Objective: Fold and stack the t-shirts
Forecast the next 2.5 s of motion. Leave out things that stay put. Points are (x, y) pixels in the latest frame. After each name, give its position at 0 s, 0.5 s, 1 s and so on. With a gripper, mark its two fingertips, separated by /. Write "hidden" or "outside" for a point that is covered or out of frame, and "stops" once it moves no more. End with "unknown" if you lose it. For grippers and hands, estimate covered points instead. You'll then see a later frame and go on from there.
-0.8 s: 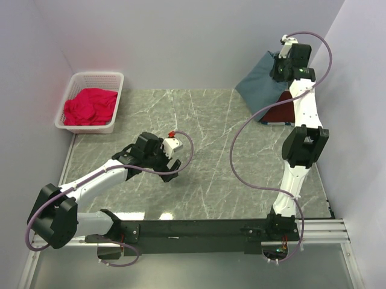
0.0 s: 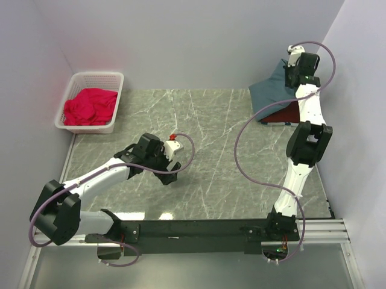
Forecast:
folded blue t-shirt: (274, 92) (277, 96) (279, 99) stops
robot's left gripper: (166, 164)/(176, 179) (166, 164)/(177, 178) (167, 165)/(178, 179) (168, 164)/(178, 178) (166, 156)/(178, 168) (138, 131)/(154, 133)
robot's right gripper: (288, 80)/(288, 80) (292, 85)/(293, 84) (292, 89)/(293, 88) (292, 88)/(306, 84) (277, 93)/(291, 91) (252, 113)/(267, 110)

